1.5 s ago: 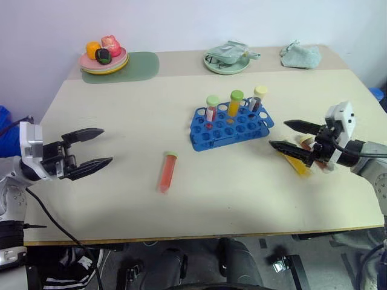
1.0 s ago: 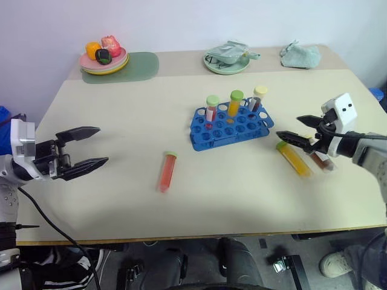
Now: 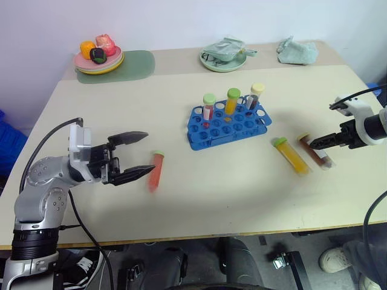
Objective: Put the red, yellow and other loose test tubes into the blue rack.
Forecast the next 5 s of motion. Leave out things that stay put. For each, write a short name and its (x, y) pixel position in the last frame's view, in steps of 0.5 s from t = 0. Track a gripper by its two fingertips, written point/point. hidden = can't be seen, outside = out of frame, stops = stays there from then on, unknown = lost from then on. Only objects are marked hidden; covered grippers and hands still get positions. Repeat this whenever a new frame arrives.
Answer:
red tube with green cap: (155, 172) (135, 173) (115, 175) (95, 178) (83, 181) (79, 182) (75, 184) (72, 186) (71, 187) (68, 190) (68, 190)
yellow tube with green cap: (292, 156) (292, 156) (292, 156) (292, 156) (292, 156) (292, 156) (288, 155) (282, 155) hidden hidden hidden
brown tube with cream cap: (316, 152) (316, 151) (316, 151) (317, 150) (325, 129) (321, 79) (295, 74) (261, 91) (254, 101) stops
left gripper: (149, 134)/(155, 166) (147, 134)/(154, 166) (145, 134)/(153, 166) (145, 134)/(153, 166) (145, 132)/(153, 165) (145, 133)/(152, 165) (144, 130)/(152, 161) (140, 124)/(149, 154) (140, 124)/(151, 154) (141, 123)/(152, 152) (141, 124)/(151, 155)
right gripper: (330, 138)/(309, 146) (329, 142)/(311, 151) (328, 145)/(313, 157) (323, 150)/(315, 159) (327, 134)/(320, 139) (315, 89)/(309, 92) (294, 83)/(282, 86) (264, 95)/(249, 100) (256, 105)/(244, 109) stops

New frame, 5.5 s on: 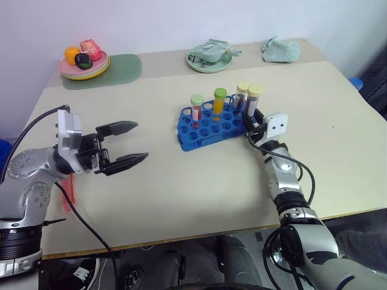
red tube with green cap: (68, 190) (68, 190) (73, 186) (77, 185) (78, 183) (78, 183) (78, 183) (78, 183) (78, 183) (77, 184) (70, 188)
yellow tube with green cap: hidden hidden (286, 155) (288, 155) (291, 156) (291, 156) (291, 156) (293, 155) (267, 154) (251, 95) (223, 109)
brown tube with cream cap: (252, 104) (254, 111) (259, 111) (263, 112) (266, 112) (266, 112) (266, 112) (266, 112) (266, 112) (264, 112) (256, 111)
left gripper: (138, 124)/(149, 153) (138, 125)/(148, 155) (141, 122)/(152, 153) (151, 125)/(160, 156) (155, 129)/(164, 159) (155, 129)/(165, 160) (155, 129)/(164, 161) (154, 131)/(164, 162) (152, 131)/(163, 162) (151, 124)/(160, 153) (149, 120)/(160, 150)
right gripper: (255, 108)/(242, 111) (260, 107)/(234, 112) (285, 108)/(260, 122) (293, 123)/(274, 138) (296, 145)/(277, 156) (307, 144)/(284, 166) (308, 150)/(287, 170) (301, 158)/(294, 167) (278, 159)/(270, 173) (253, 104)/(238, 110) (228, 115)/(215, 118)

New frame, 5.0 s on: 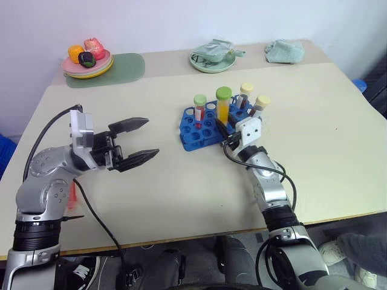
yellow tube with green cap: (223, 109) (232, 110) (228, 111) (228, 115) (229, 119) (231, 119) stops
left gripper: (149, 120)/(160, 150) (148, 120)/(158, 150) (149, 118)/(160, 148) (148, 119)/(159, 148) (145, 121)/(156, 151) (130, 128)/(144, 155) (98, 141)/(120, 160) (59, 157)/(90, 167) (50, 162)/(61, 167) (46, 166)/(66, 174) (50, 174)/(73, 185)
right gripper: (228, 115)/(215, 118) (236, 115)/(223, 118) (233, 115)/(220, 119) (234, 115)/(217, 121) (244, 115)/(220, 127) (252, 119)/(234, 139) (242, 123)/(237, 153) (235, 131)/(242, 169) (234, 139)/(246, 181) (236, 139)/(249, 182) (238, 138)/(248, 180)

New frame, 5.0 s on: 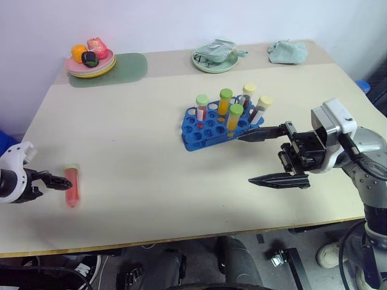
red tube with green cap: (72, 186) (71, 187) (68, 184) (75, 146) (108, 101) (188, 100) (215, 109) (221, 113) (222, 115) stops
yellow tube with green cap: (233, 120) (233, 120) (236, 120) (239, 120) (240, 121) stops
brown tube with cream cap: (259, 111) (258, 111) (262, 112) (264, 112) (266, 113) stops
left gripper: (50, 174)/(73, 185) (62, 178)/(85, 188) (72, 187)/(77, 190) (81, 152)/(87, 153) (114, 109)/(125, 110) (187, 103)/(198, 109) (212, 113)/(222, 120) (217, 117)/(227, 124) (217, 118)/(227, 126) stops
right gripper: (238, 138)/(248, 180) (237, 140)/(247, 180) (237, 138)/(246, 179) (236, 133)/(242, 173) (240, 120)/(238, 157) (260, 124)/(250, 156) (278, 129)/(263, 157) (283, 131)/(265, 158) stops

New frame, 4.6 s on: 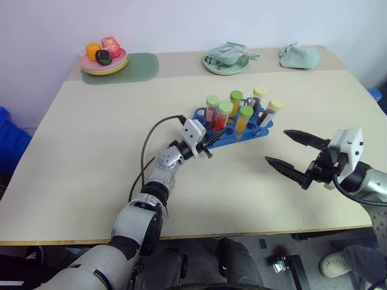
red tube with green cap: (222, 118) (219, 116) (216, 115) (214, 113) (216, 114) (218, 116) (220, 117) (220, 117) (219, 118) (216, 118) (213, 119)
left gripper: (216, 121)/(227, 128) (215, 120)/(225, 126) (213, 118)/(223, 123) (212, 117)/(222, 121) (213, 118)/(223, 123) (214, 120)/(224, 125) (215, 121)/(225, 127) (215, 121)/(225, 127) (215, 121)/(224, 127) (212, 120)/(222, 126) (210, 121)/(221, 127)
right gripper: (283, 132)/(264, 157) (283, 131)/(264, 157) (283, 130)/(264, 156) (283, 130)/(264, 156) (283, 129)/(263, 155) (283, 129)/(263, 154) (283, 128)/(263, 153) (283, 128)/(263, 153) (282, 127)/(262, 153) (280, 126)/(260, 152) (278, 125)/(258, 151)

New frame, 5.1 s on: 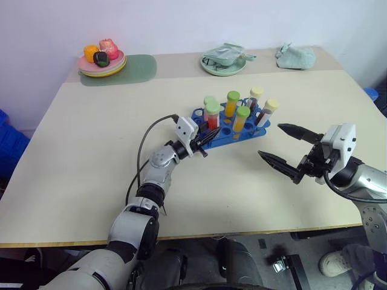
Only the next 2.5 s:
red tube with green cap: (213, 119) (215, 122) (217, 125) stops
left gripper: (210, 121)/(221, 127) (210, 118)/(224, 129) (210, 115)/(227, 131) (196, 117)/(213, 136) (162, 124)/(174, 146) (124, 129)/(131, 155)
right gripper: (278, 125)/(258, 151) (276, 125)/(257, 151) (275, 125)/(256, 151) (274, 126)/(255, 152) (271, 128)/(254, 155) (267, 137)/(255, 166)

